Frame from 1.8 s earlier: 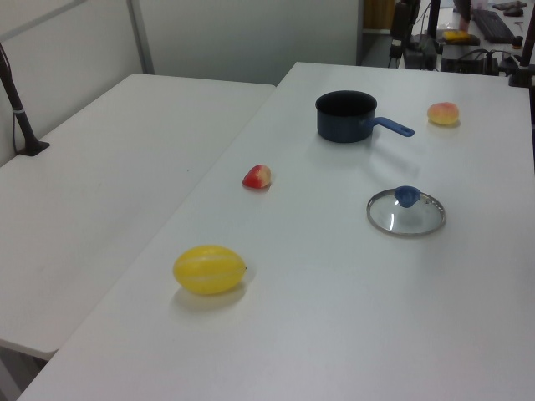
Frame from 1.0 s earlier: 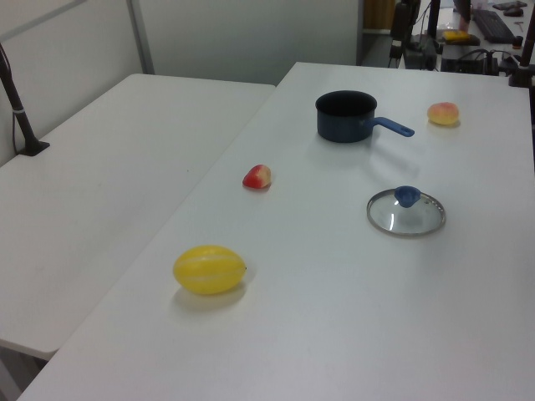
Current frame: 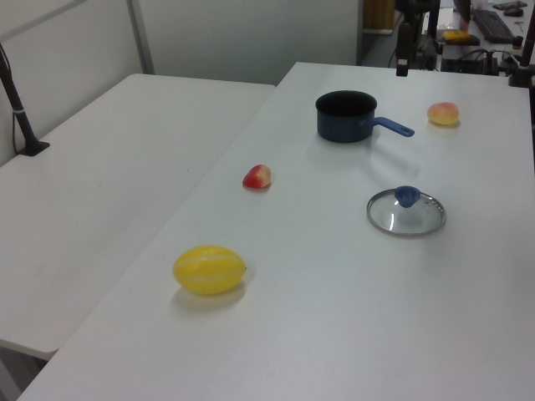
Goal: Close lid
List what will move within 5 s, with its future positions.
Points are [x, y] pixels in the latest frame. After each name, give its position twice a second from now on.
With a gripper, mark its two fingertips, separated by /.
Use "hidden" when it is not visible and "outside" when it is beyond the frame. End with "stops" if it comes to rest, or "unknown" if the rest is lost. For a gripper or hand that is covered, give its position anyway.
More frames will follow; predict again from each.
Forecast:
glass lid with blue knob: [406, 211] [406, 211] [406, 211] [406, 211] [406, 211] [406, 211] [406, 211] [406, 211] [405, 204] [399, 178] [388, 129]
gripper: [409, 62]/[402, 76] [417, 95]/[414, 111] [431, 131]/[432, 149] [422, 161]/[424, 181] [410, 177]/[410, 198] [407, 182]/[407, 204] [406, 186]/[407, 207] [405, 191]/[406, 207] [405, 187]/[404, 203] [400, 159]/[398, 175] [389, 108]/[385, 121]

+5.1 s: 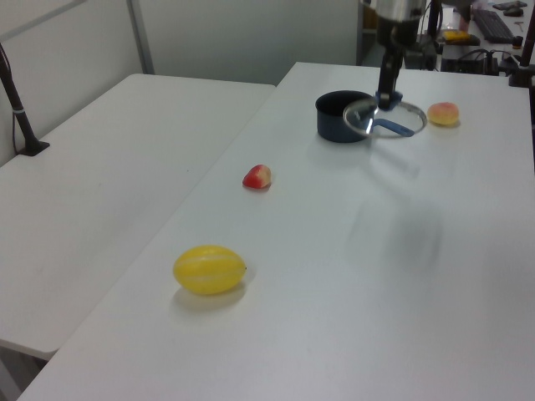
glass lid with blue knob: [385, 116] [369, 84] [360, 83] [363, 83] [353, 86] [345, 88] [344, 90] [344, 93] [345, 99] stops
gripper: [388, 95]/[384, 108] [375, 61]/[364, 71] [367, 64]/[353, 73] [373, 67]/[358, 75] [362, 70]/[347, 79] [355, 73]/[340, 81] [354, 75]/[339, 83] [354, 79]/[340, 87] [355, 83]/[340, 92] stops

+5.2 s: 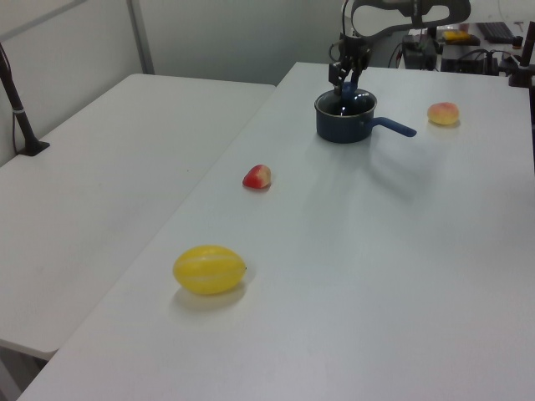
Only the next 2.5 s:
gripper: [354, 86]/[339, 94] [357, 87]/[338, 98] [361, 63]/[339, 74] [377, 38]/[355, 48] [412, 26]/[393, 35] [425, 43]/[411, 54]

